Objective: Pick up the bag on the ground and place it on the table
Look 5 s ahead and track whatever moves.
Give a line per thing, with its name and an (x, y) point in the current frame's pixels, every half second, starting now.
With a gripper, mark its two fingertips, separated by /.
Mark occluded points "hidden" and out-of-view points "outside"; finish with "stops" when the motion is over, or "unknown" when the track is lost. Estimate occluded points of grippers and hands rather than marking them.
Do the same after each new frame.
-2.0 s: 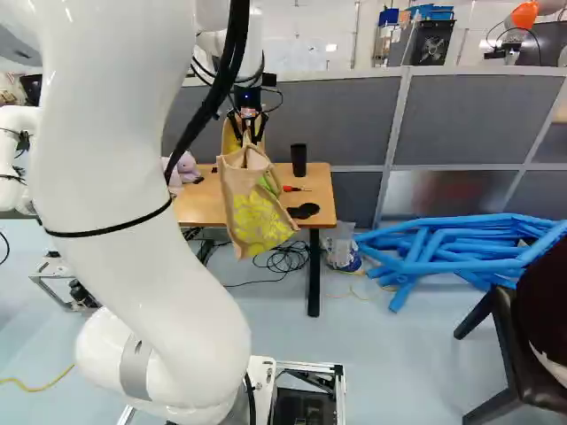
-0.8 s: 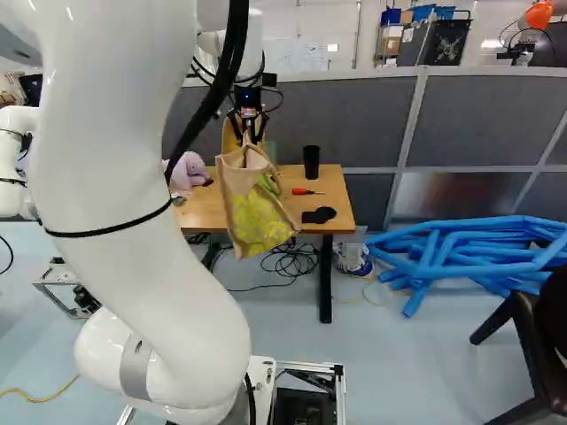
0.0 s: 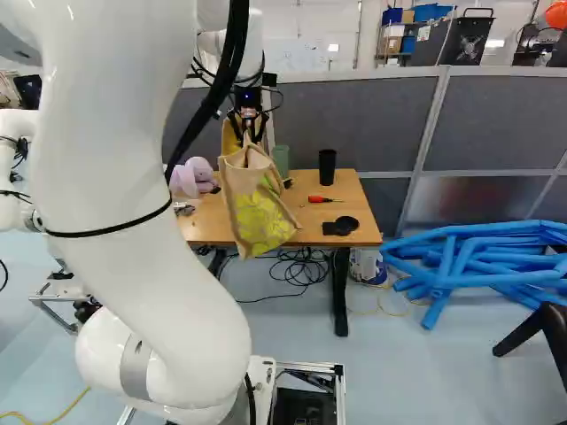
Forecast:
tan tote bag with yellow-green print: (255, 202) (253, 202) (253, 202) (253, 202) (238, 200) (230, 197) (234, 198) (241, 203) (244, 211) (248, 219) (247, 219)
black gripper with orange fingertips: (245, 149)/(251, 149) (245, 149)/(251, 149) (245, 149)/(251, 149) (244, 149)/(251, 149) (244, 148)/(251, 151) (246, 149)/(252, 152) (250, 150)/(256, 154) (256, 158)/(262, 161) (257, 165)/(265, 169) (255, 164)/(271, 169) (244, 157)/(280, 164)

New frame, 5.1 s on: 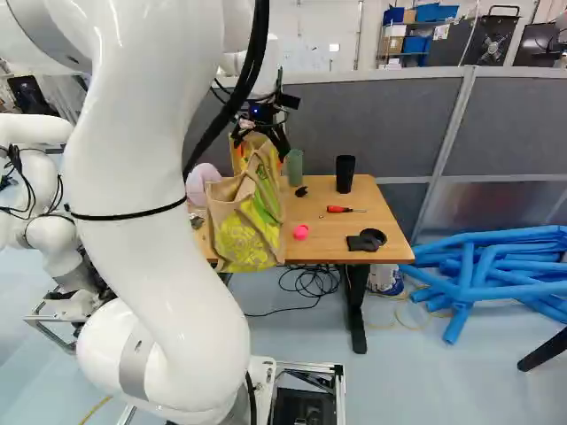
tan tote bag with yellow-green print: (246, 219) (246, 219) (246, 219) (246, 219) (246, 219) (247, 217) (250, 210) (255, 201) (260, 191) (264, 183) (268, 177)
black gripper with orange fingertips: (242, 155)/(282, 163) (239, 143)/(280, 153) (237, 134)/(278, 144) (235, 126)/(276, 135) stops

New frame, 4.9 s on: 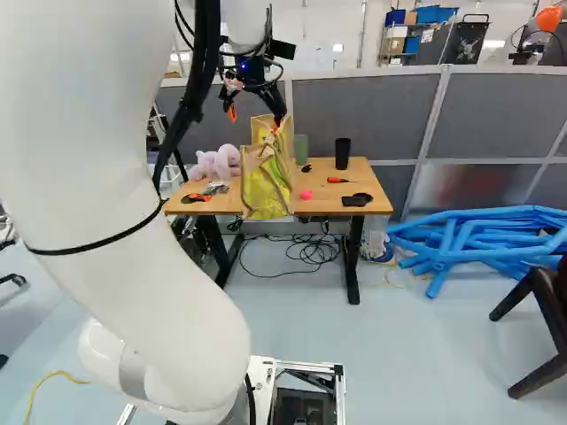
tan tote bag with yellow-green print: (268, 178) (270, 171) (271, 169) stops
black gripper with orange fingertips: (234, 122)/(275, 131) (234, 122)/(275, 132) (234, 123)/(275, 133) (235, 124)/(275, 133) (236, 126)/(277, 135) (240, 134)/(281, 141) (245, 144)/(285, 151) (248, 155)/(288, 161) (250, 166)/(290, 172) (251, 178)/(292, 183) (249, 189)/(291, 194)

